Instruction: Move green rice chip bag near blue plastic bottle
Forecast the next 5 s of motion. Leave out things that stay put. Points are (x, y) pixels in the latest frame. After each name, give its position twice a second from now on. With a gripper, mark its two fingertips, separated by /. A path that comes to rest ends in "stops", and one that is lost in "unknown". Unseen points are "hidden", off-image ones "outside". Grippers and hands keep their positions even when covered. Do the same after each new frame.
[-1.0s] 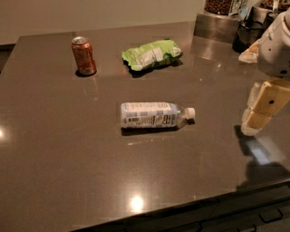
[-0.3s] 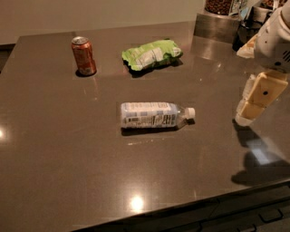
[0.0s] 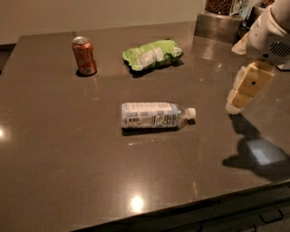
robot gripper: (231, 111)/(233, 50) (216, 95)/(229, 45) (203, 82)/(224, 43) (190, 77)/(218, 46) (180, 71)/(210, 48) (170, 65)/(199, 47) (160, 64)/(188, 47) (154, 66)/(177, 48) (150, 66)/(167, 49) (153, 62)/(158, 55) (159, 59)/(162, 55)

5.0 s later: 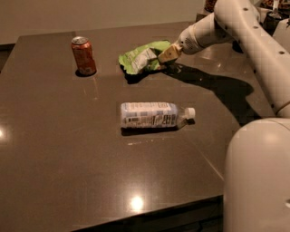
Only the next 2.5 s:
green rice chip bag: (147, 57) (153, 62) (159, 69) (161, 79) (162, 85) (163, 87)
blue plastic bottle: (155, 115) (155, 115) (155, 115) (155, 119) (155, 122) (155, 124)
robot gripper: (159, 59)/(162, 55) (168, 62)/(170, 58) (177, 69)/(179, 63) (180, 77)/(182, 72) (180, 82)/(182, 76) (179, 85)/(181, 78)

